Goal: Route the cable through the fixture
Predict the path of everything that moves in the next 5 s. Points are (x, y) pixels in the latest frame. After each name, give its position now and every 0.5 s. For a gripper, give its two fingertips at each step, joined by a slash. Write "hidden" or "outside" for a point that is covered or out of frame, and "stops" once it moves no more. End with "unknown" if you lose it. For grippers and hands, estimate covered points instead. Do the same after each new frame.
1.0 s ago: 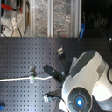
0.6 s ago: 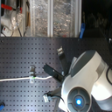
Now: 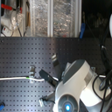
white cable with green tape: (55, 78) (55, 80) (55, 80) (55, 80) (55, 79) (54, 79) (54, 79) (54, 78) (54, 78) (54, 76) (54, 74)
robot's right gripper: (62, 82)/(63, 81) (63, 82)/(63, 81) (62, 80)/(62, 79) (58, 79)/(58, 78) (58, 79)/(58, 77) (57, 78)/(57, 77) (57, 78)/(56, 76) (56, 78)/(56, 77) (57, 78)/(56, 77) (56, 74)/(56, 73) (56, 74)/(56, 73)

